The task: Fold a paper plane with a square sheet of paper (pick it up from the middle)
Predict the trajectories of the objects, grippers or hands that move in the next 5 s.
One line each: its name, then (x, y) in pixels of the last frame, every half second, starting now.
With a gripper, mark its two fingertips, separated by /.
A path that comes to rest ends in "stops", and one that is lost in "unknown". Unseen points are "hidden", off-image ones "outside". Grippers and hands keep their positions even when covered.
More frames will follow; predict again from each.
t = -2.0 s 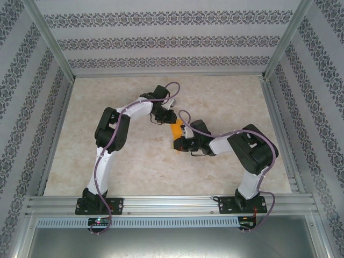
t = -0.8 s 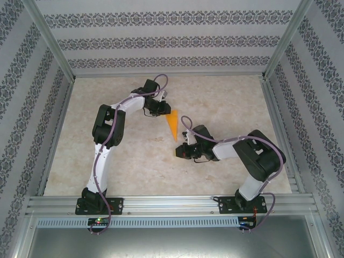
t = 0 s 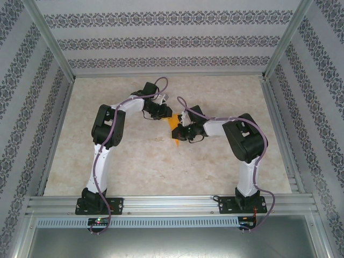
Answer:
robot's left gripper: (169, 118)/(172, 117) (169, 113)/(172, 112) (168, 113)/(171, 112) (166, 111)/(169, 111) (168, 115)/(172, 114) (175, 123)/(177, 122) (174, 119)/(177, 118) (170, 115)/(173, 114) (166, 110)/(169, 109) (164, 109)/(169, 108) (159, 124)/(164, 123)
robot's right gripper: (171, 138)/(172, 138) (172, 138)/(172, 138) (173, 139)/(173, 139) (174, 139)/(174, 139) (174, 139)/(174, 139) (173, 140)/(173, 140) (174, 140)/(174, 140) (174, 140)/(174, 140) (175, 142)/(175, 142) (180, 125)/(185, 126) (176, 127)/(181, 127)

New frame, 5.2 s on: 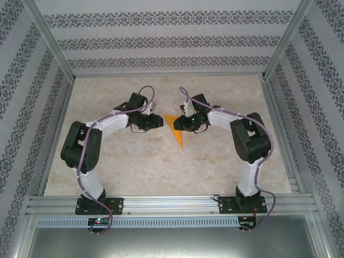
orange paper plane: (175, 127) (174, 128) (173, 129) (172, 129) stops
robot's left gripper: (158, 127)/(163, 125) (154, 130)/(161, 128) (161, 132)/(167, 130) (165, 130)/(169, 128) (168, 130)/(168, 129) (166, 131)/(167, 131) (163, 134)/(164, 134) stops
robot's right gripper: (174, 129)/(178, 129) (168, 134)/(172, 134) (169, 137)/(172, 137) (172, 136)/(175, 136) (175, 132)/(180, 132) (175, 131)/(182, 131) (172, 134)/(179, 133) (173, 135)/(180, 134) (169, 138)/(177, 137) (169, 140)/(174, 139) (173, 139)/(175, 138)

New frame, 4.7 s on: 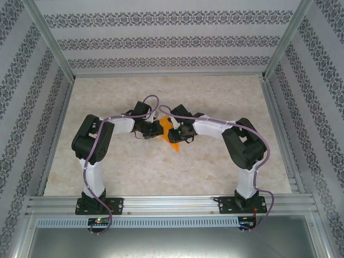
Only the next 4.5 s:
orange paper plane: (169, 131) (173, 131) (176, 131) (174, 143) (174, 151) stops
robot's left gripper: (163, 134)/(163, 134) (162, 134)/(164, 134) (158, 132)/(163, 131) (146, 130)/(154, 129) (143, 137)/(152, 136) (142, 138)/(152, 137) (129, 129)/(145, 129) (104, 125)/(123, 125) (104, 121)/(122, 122) (104, 121)/(122, 122)
robot's right gripper: (171, 140)/(175, 139) (173, 140)/(175, 140) (181, 138)/(181, 138) (182, 150)/(182, 150) (176, 160)/(177, 160) (174, 159)/(181, 159) (180, 140)/(190, 139) (206, 127)/(224, 124) (226, 118)/(245, 119) (225, 117)/(243, 119)

